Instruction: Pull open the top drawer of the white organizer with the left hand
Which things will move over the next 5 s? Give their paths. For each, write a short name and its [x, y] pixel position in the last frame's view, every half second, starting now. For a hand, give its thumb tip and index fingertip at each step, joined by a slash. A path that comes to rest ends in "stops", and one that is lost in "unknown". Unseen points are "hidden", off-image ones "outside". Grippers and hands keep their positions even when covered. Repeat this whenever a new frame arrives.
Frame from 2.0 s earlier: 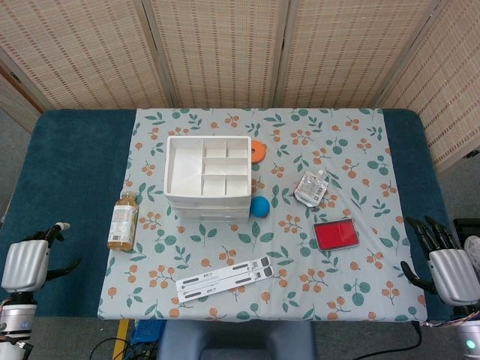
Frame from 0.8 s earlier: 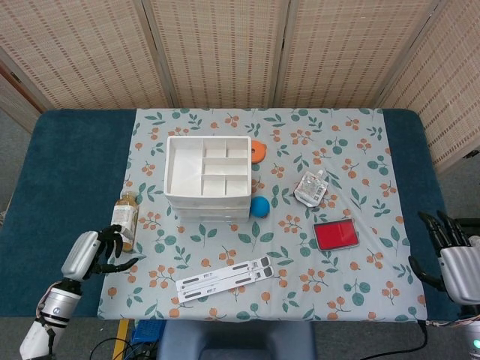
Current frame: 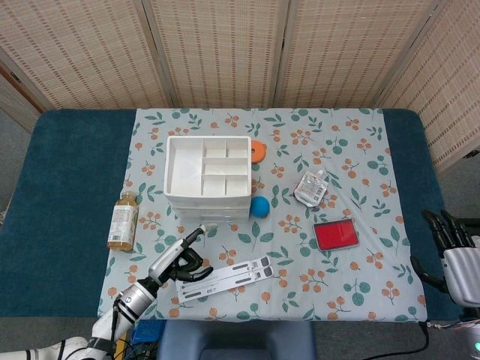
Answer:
left robot hand: [212, 268]/[216, 226] [230, 254]/[229, 218] [228, 241]/[222, 211] [223, 233]/[218, 206] [226, 230]/[221, 205] [223, 223]/[217, 204] [221, 219]/[216, 203] [221, 221]/[217, 205] [221, 227]/[221, 212] [217, 232]/[219, 216] [215, 256]/[218, 237]
right robot hand: [413, 256]/[423, 211] [417, 257]/[427, 212] [417, 259]/[428, 213] [419, 260]/[430, 214] [421, 261]/[433, 215] stops

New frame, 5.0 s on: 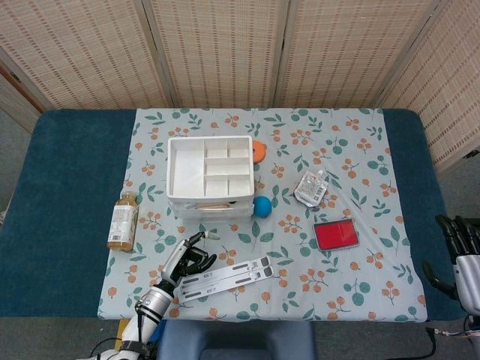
clear plastic top drawer: [211, 185] [211, 185] [211, 185] [211, 186] [212, 189] [212, 200] [213, 213] [214, 218] [214, 222] stops
small black knob: [233, 200] [233, 200] [233, 200] [233, 200] [233, 200] [233, 209] [230, 222] [233, 225] [231, 230] stops
white mahjong tile: [188, 200] [188, 200] [188, 200] [188, 200] [189, 203] [188, 214] [187, 223] [187, 229] [187, 233] stops
shiny square plate: hidden hidden hidden hidden [214, 196] [215, 208] [215, 220] [215, 225] [216, 229] stops
short wooden pencil: [213, 207] [213, 207] [213, 207] [213, 207] [213, 210] [214, 221] [212, 232] [212, 238] [213, 242] stops
left robot hand: [215, 256]/[218, 237] [195, 249]/[194, 214] [191, 239]/[191, 205] [190, 238]/[190, 206] [193, 240]/[193, 209] [193, 245]/[192, 220] [191, 254]/[191, 229] [191, 259]/[193, 236] [188, 264]/[192, 238] [185, 257]/[189, 230] [182, 236]/[188, 214]
right robot hand: [425, 262]/[437, 216] [422, 262]/[433, 216] [425, 263]/[437, 217] [425, 263]/[438, 217] [427, 264]/[440, 218] [427, 263]/[441, 218] [428, 264]/[442, 218] [429, 264]/[443, 219] [429, 264]/[443, 218] [431, 262]/[445, 216] [437, 261]/[452, 214]

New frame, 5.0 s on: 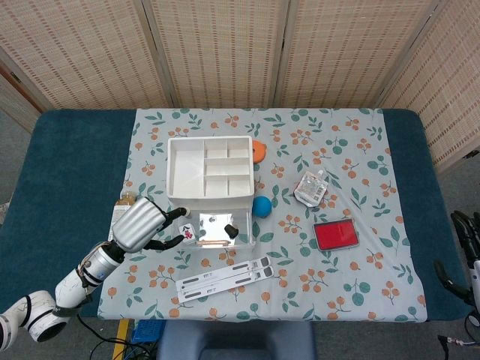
small black knob: [231, 232] [232, 231] [231, 232] [232, 231] hidden hidden hidden hidden hidden [191, 221] [168, 232]
left robot hand: [182, 236]/[188, 214] [195, 232]/[209, 217] [211, 236]/[229, 226] [224, 238]/[240, 229] [231, 237]/[249, 227] [235, 236]/[249, 226] [235, 236]/[247, 226] [236, 234]/[246, 225] [231, 232]/[239, 222] [203, 230]/[209, 215] [170, 239]/[173, 223]
right robot hand: [437, 261]/[452, 214] [438, 265]/[454, 218] [438, 266]/[455, 219] [441, 266]/[455, 220] [445, 266]/[456, 221] [448, 267]/[458, 221] [449, 266]/[458, 221] [449, 266]/[459, 221] [448, 265]/[459, 221] [443, 263]/[457, 220] [439, 261]/[455, 216]

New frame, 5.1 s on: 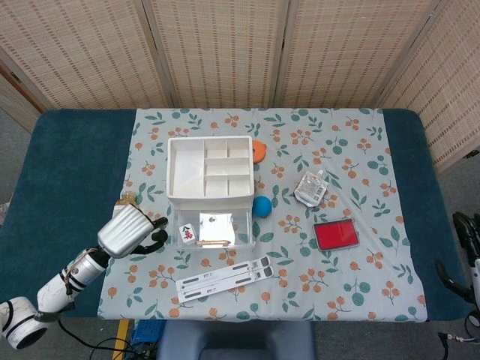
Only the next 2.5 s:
small black knob: [160, 236] [151, 251] [149, 265] [155, 265] [161, 260] [161, 260]
left robot hand: [162, 243]/[164, 227] [154, 258]/[156, 241] [151, 272]/[155, 255] [155, 271]/[159, 254] [147, 264]/[149, 244] [131, 259]/[129, 237]

